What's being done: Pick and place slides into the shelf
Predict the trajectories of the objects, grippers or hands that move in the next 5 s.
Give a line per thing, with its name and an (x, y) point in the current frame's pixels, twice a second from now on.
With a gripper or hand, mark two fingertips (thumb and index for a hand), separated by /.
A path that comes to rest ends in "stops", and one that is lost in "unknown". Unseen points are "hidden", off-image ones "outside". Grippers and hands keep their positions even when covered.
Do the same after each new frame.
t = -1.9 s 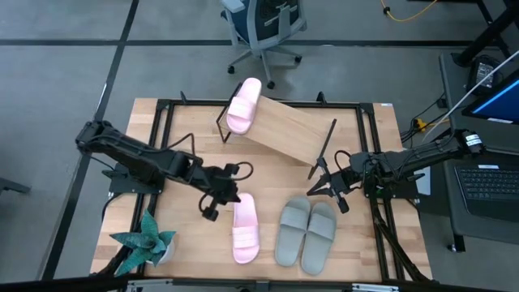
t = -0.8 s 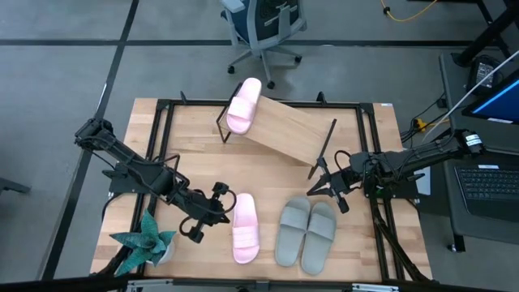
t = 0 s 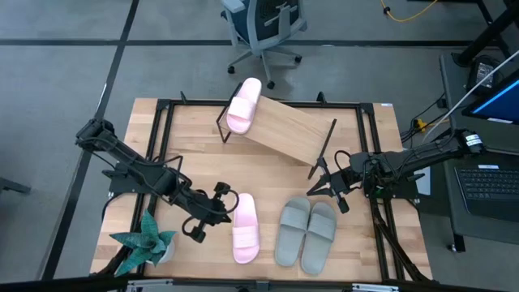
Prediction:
robot's left gripper: (231, 221)/(231, 221) (234, 218)/(234, 218) (240, 208)/(240, 208) (242, 208)/(242, 208) (245, 207)/(245, 207) (246, 204)/(245, 206) (246, 208)/(242, 216) (246, 212)/(243, 219) (244, 221)/(242, 227) (244, 222)/(241, 228) (243, 225)/(240, 231)

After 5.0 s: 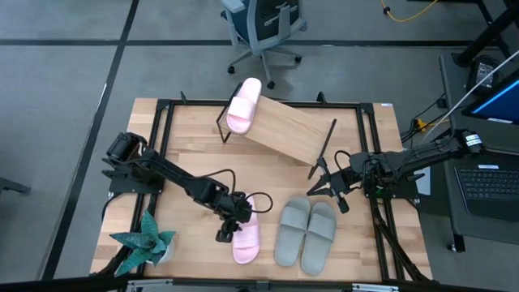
pink slide sandal: (246, 228) (246, 228) (246, 228) (246, 229) (246, 228) (248, 222) (249, 216) (254, 208) (259, 179) (261, 161) (264, 140)
robot's left gripper: (243, 225)/(240, 231) (239, 230)/(237, 236) (242, 228)/(239, 234) (242, 228)/(240, 233) (243, 228)/(243, 228) (244, 227)/(244, 227) (243, 223)/(243, 223) (244, 214)/(244, 214) (251, 187)/(251, 187) (253, 167)/(253, 167) (255, 145)/(255, 145)

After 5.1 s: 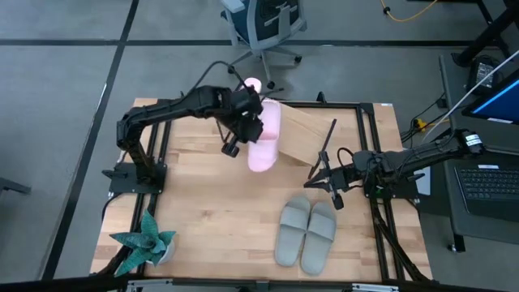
pink slide sandal: (264, 136) (265, 123) (262, 120) (265, 116) (269, 112) (268, 111) (268, 110) (267, 109) (265, 109) stops
pink slide sandal: (243, 106) (243, 106) (243, 106) (243, 106) (243, 106) (243, 106) (243, 106) (241, 108) (238, 111) (236, 114) (235, 114)
robot's left gripper: (256, 141)/(256, 141) (254, 129)/(254, 129) (253, 125)/(253, 125) (256, 123)/(256, 123) (260, 116)/(260, 116) (262, 109)/(262, 109) (258, 114)/(258, 114) (258, 115)/(258, 115) (260, 111)/(260, 111) stops
robot's right gripper: (304, 187)/(303, 186) (304, 186)/(303, 185) (301, 180)/(301, 179) (295, 175)/(295, 174) stops

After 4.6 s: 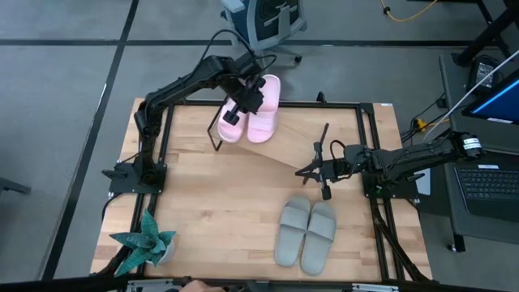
pink slide sandal: (264, 109) (262, 112) (260, 114) (260, 114) (259, 116) stops

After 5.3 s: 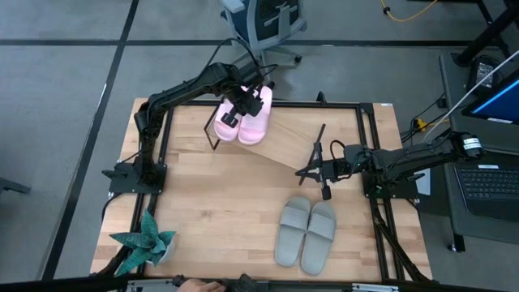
human hand: (225, 287)/(217, 283) (224, 286)/(217, 282) (224, 287)/(217, 282) (209, 290)/(203, 286) (213, 290)/(205, 287) (216, 290)/(207, 288) outside outside outside outside outside
robot's left gripper: (250, 112)/(250, 113) (250, 109)/(249, 110) (250, 109)/(250, 111) (252, 110)/(251, 112) (254, 107)/(250, 115) (254, 103)/(250, 112) (254, 108)/(248, 117) (253, 128)/(246, 137) (263, 130)/(259, 140) (242, 129)/(240, 140) (234, 126)/(234, 137)

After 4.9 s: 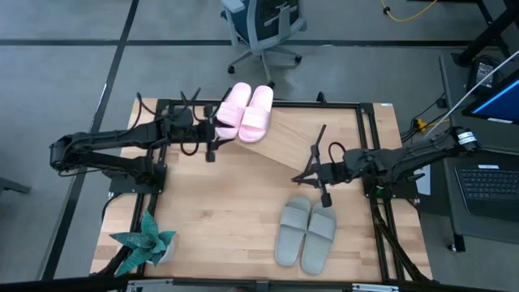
robot's left gripper: (235, 128)/(235, 139) (234, 127)/(235, 137) (242, 124)/(242, 134) (247, 121)/(247, 130) (249, 132)/(248, 141) (247, 135)/(246, 144) (248, 133)/(247, 141) (249, 133)/(248, 139) stops

